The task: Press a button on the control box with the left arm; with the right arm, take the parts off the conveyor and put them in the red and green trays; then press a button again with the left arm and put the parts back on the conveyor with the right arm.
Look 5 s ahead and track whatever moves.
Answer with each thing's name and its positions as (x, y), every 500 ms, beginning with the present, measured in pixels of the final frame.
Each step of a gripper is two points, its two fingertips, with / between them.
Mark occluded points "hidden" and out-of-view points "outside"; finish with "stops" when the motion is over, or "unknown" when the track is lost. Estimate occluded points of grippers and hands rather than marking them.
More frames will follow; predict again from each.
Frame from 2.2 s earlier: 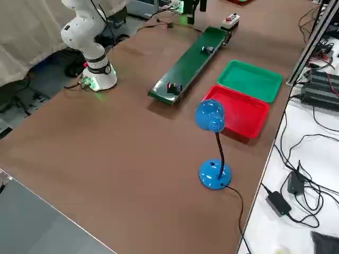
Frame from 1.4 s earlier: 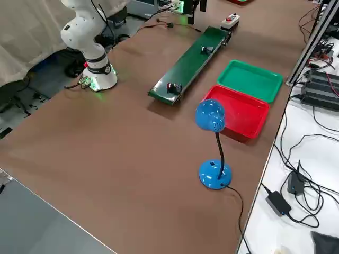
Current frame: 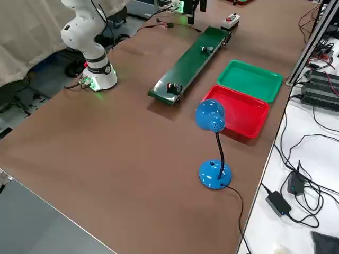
robot's left gripper: (236, 4)/(236, 4) (232, 12)/(232, 11) (230, 14)/(230, 14) (230, 16)/(230, 16) (231, 16)/(231, 16) (230, 17)/(230, 17) (231, 17)/(231, 17) (241, 3)/(241, 3) outside outside outside
robot's right gripper: (191, 23)/(202, 12) (191, 23)/(202, 12) (191, 23)/(202, 12) (191, 23)/(202, 12) (191, 23)/(202, 12) (191, 23)/(202, 12) (191, 23)/(202, 12) (192, 23)/(202, 12) (198, 39)/(206, 28) (198, 74)/(203, 62) (186, 91)/(191, 79)

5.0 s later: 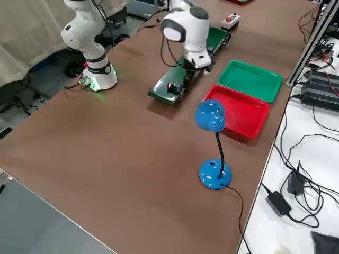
red-capped push-button part: (174, 88) (174, 88) (174, 88) (174, 88) (174, 88) (184, 88) (201, 87) (216, 88) (221, 98) (224, 103) (224, 105)
robot's right gripper: (186, 91)/(191, 79) (177, 89)/(182, 78) (178, 92)/(183, 81) (178, 94)/(183, 84) (179, 92)/(181, 88) (180, 91)/(181, 87) (208, 74)/(210, 70) (221, 96)/(224, 92) (227, 104)/(230, 100) (226, 110)/(228, 106) (226, 111)/(232, 104)

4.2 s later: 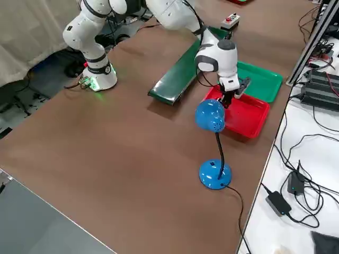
robot's right gripper: (226, 107)/(229, 103) (226, 110)/(229, 106) (227, 111)/(234, 102) (228, 94)/(235, 83) (223, 53)/(230, 43) (212, 42)/(219, 33) (203, 43)/(211, 34) (201, 49)/(209, 41) (204, 50)/(211, 42) (206, 53)/(211, 46) (207, 53)/(211, 48)

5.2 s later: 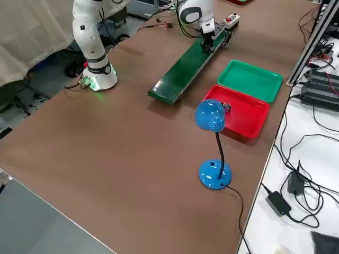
green-capped push-button part: (207, 49) (216, 56) (224, 63) (231, 69) (235, 73) (237, 78) (238, 81) (239, 83) stops
robot's right gripper: (208, 52)/(211, 48) (215, 51)/(219, 47) (229, 67)/(233, 63) (232, 74)/(235, 69) (237, 76)/(240, 71) (238, 82)/(241, 77) (239, 84)/(243, 79) (241, 85)/(248, 76) (242, 84)/(250, 74) (238, 75)/(247, 65) (230, 61)/(241, 50)

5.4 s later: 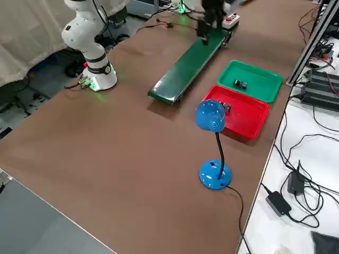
robot's left gripper: outside outside outside outside outside (235, 3)/(235, 3) (235, 8)/(235, 8) (234, 12)/(234, 12) (232, 14)/(232, 14) (232, 15)/(232, 15) (236, 8)/(236, 8)
robot's right gripper: (204, 43)/(217, 30) (185, 33)/(197, 19) (184, 38)/(196, 25) (183, 43)/(194, 32) stops

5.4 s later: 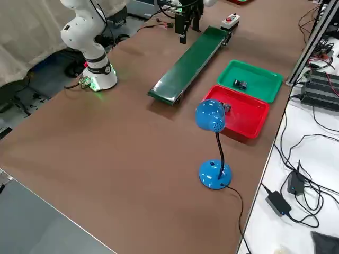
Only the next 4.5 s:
robot's right gripper: (184, 42)/(195, 31) (185, 42)/(195, 30) (185, 42)/(196, 30) (186, 42)/(196, 30) (218, 68)/(224, 57) (230, 94)/(236, 83) (230, 105)/(234, 94) (227, 110)/(232, 100) (225, 112)/(228, 103) (225, 110)/(227, 106)

